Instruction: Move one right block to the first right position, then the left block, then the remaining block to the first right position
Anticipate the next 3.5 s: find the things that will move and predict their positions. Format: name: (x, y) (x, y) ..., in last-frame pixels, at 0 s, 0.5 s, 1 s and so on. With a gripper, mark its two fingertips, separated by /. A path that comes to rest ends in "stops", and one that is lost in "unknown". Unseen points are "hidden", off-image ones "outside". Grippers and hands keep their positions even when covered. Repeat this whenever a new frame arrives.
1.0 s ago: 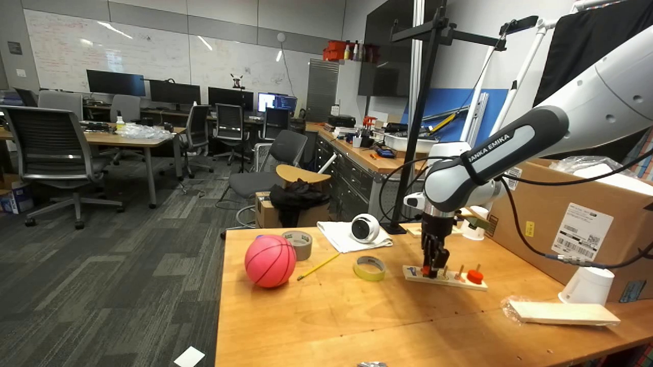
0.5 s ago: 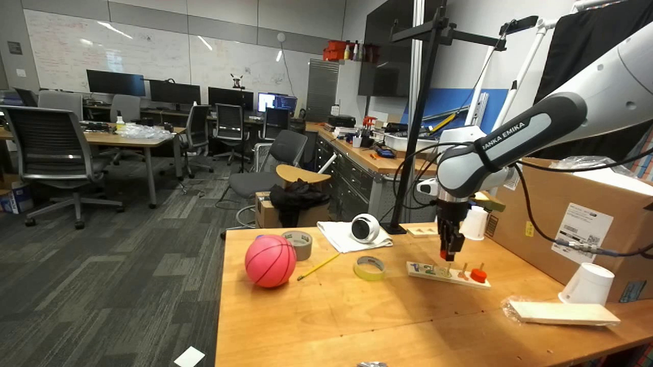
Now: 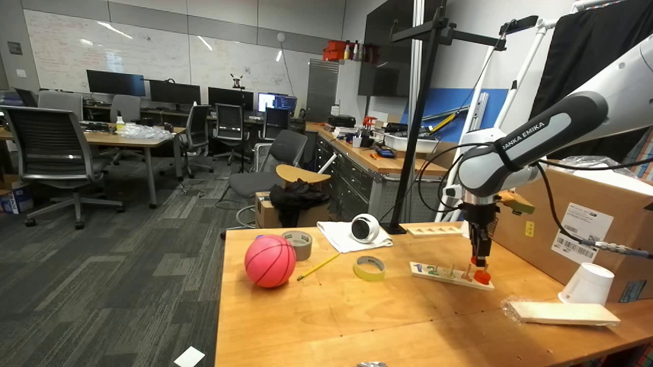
small red ring block: (477, 261) (482, 262) (487, 264) (492, 265) (496, 265) (498, 268) (496, 272) (495, 274)
gripper: (478, 258)/(481, 266) (484, 261)/(487, 268) (488, 259)/(490, 266) (494, 264)/(495, 271) (496, 263)/(497, 270) (498, 265)/(499, 273) (494, 261)/(496, 274) (474, 246)/(477, 264)

